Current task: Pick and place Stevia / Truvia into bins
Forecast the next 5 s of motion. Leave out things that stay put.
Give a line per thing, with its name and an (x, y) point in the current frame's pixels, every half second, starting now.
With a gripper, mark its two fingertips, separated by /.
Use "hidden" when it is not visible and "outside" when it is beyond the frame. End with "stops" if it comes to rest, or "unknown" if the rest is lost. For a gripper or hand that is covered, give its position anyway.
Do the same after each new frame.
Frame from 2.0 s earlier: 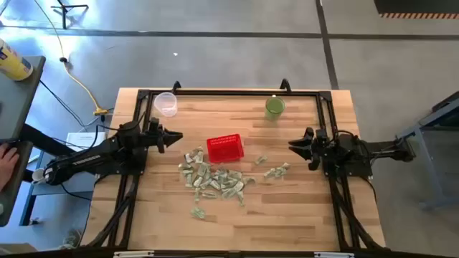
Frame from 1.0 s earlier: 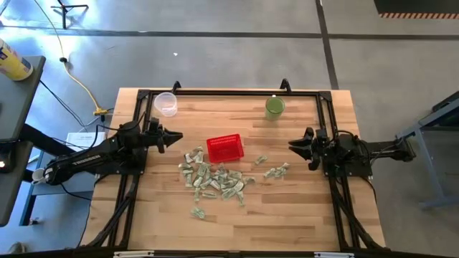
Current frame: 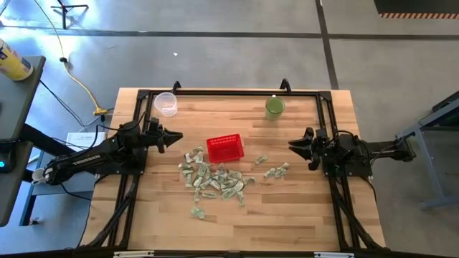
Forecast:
green and white sweetener packet: (284, 167) (284, 167) (284, 167) (284, 167) (284, 167) (284, 167) hidden hidden hidden (227, 153) (225, 153)
robot's right gripper: (289, 147)/(289, 143) (289, 147)/(289, 143) (289, 147)/(289, 143) (295, 129)/(295, 127) (317, 107)/(315, 107) (297, 158)/(300, 155) (291, 174)/(291, 163) (287, 170)/(284, 161) (282, 165)/(281, 164) (241, 149)/(241, 148) (229, 145)/(229, 137)

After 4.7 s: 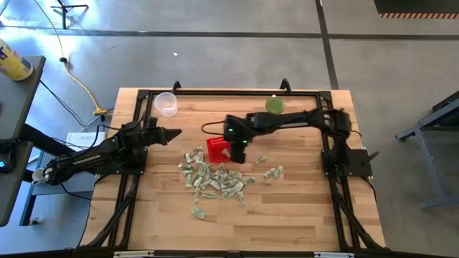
green and white sweetener packet: (197, 150) (197, 150) (197, 150) (197, 150) (197, 150) (198, 150) (201, 145) (211, 140) (229, 147) stops
robot's left gripper: (181, 131)/(182, 132) (183, 143)/(183, 146) (179, 123)/(179, 124) (188, 136)/(190, 146) (191, 147)/(194, 156) (192, 145)/(195, 153) (198, 154)/(198, 155) (211, 134)/(212, 135) (219, 140)/(222, 146) (204, 139)/(207, 149) (200, 140)/(203, 147)
robot's right gripper: (229, 151)/(229, 148) (236, 139)/(236, 129) (261, 153)/(263, 142) (278, 158)/(283, 148) (280, 163)/(286, 154) (277, 164)/(283, 156) (276, 165)/(282, 157) (274, 163)/(281, 156) (276, 167)/(282, 158) (279, 176)/(278, 165) (275, 178)/(273, 167)

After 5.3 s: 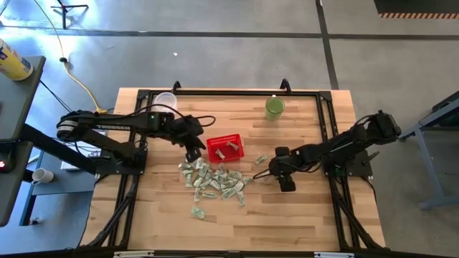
robot's left gripper: (200, 140)/(202, 147) (199, 141)/(202, 147) (197, 143)/(199, 150) (180, 154)/(183, 160) (180, 158)/(187, 162) (181, 154)/(193, 157) (186, 156)/(190, 157) (187, 154)/(194, 159) (180, 161)/(190, 164) stops
robot's right gripper: (277, 178)/(275, 168) (281, 174)/(281, 172) (247, 149)/(247, 148) (230, 148)/(231, 144) (242, 145)/(245, 131) (260, 147)/(267, 135) stops

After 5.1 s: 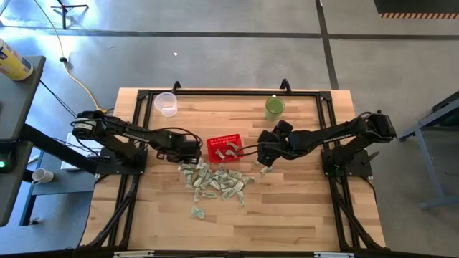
green and white sweetener packet: (267, 169) (267, 169) (267, 169) (267, 169) (266, 169) (265, 169) hidden (225, 156) stops
robot's left gripper: (180, 160)/(187, 161) (192, 155)/(194, 156) (226, 137)/(228, 139) (218, 143)/(223, 150) (187, 132)/(194, 140) (183, 130)/(189, 136) (184, 132)/(189, 139) (175, 145)/(179, 151) (177, 166)/(178, 174) (183, 163)/(184, 171) (181, 164)/(182, 170)
robot's right gripper: (263, 145)/(270, 133) (264, 145)/(271, 133) (272, 150)/(280, 138) (271, 165)/(273, 151) (268, 178)/(265, 165) (268, 176)/(268, 166) (247, 158)/(247, 157) (225, 156)/(225, 152) (240, 154)/(240, 142) (249, 165)/(249, 152) (260, 165)/(263, 154)

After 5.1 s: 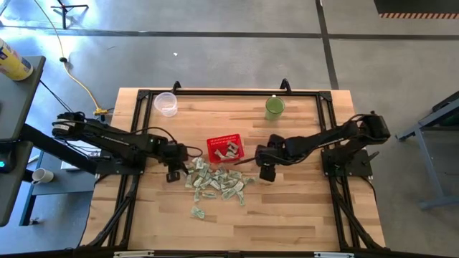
green and white sweetener packet: (184, 166) (201, 159) (222, 149) hidden (217, 146) stops
green and white sweetener packet: hidden hidden (261, 160) (261, 160) hidden hidden hidden hidden (224, 148) stops
robot's left gripper: (182, 165)/(182, 169) (197, 156)/(197, 157) (222, 145)/(222, 147) (213, 140)/(216, 149) (187, 137)/(192, 146) (182, 137)/(186, 144) (178, 138)/(181, 145) (174, 153)/(176, 159) (183, 169)/(185, 175) (182, 168)/(190, 175) (185, 167)/(190, 173)
robot's right gripper: (262, 165)/(265, 154) (261, 161)/(265, 150) (266, 162)/(269, 150) (262, 162)/(262, 151) (261, 165)/(259, 154) (261, 164)/(261, 159) (248, 160)/(248, 159) (225, 148)/(226, 145) (232, 148)/(234, 136) (245, 150)/(247, 138) (251, 148)/(254, 136)

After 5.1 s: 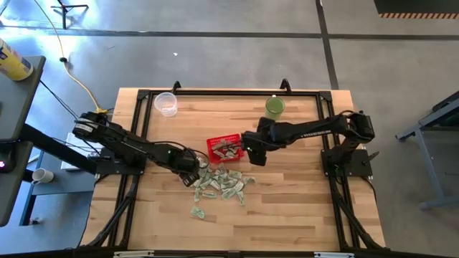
green and white sweetener packet: (248, 180) (248, 180) (248, 180) (248, 180) (248, 180) (248, 180) (247, 179) (236, 158) (228, 146) (227, 151) (227, 151)
robot's left gripper: (186, 167)/(189, 172) (198, 152)/(199, 154) (221, 144)/(222, 147) (204, 144)/(208, 153) (180, 146)/(185, 155) (174, 145)/(179, 155) (174, 142)/(179, 151) (173, 142)/(179, 151) (170, 147)/(176, 156) (177, 166)/(186, 168) (181, 185)/(191, 186)
robot's right gripper: (255, 148)/(258, 136) (270, 142)/(276, 132) (274, 147)/(281, 138) (266, 164)/(268, 153) (252, 186)/(252, 175) (252, 185)/(252, 175) (252, 180)/(252, 176) (246, 158)/(246, 157) (229, 147)/(230, 143) (247, 143)/(251, 131) (252, 139)/(257, 127)

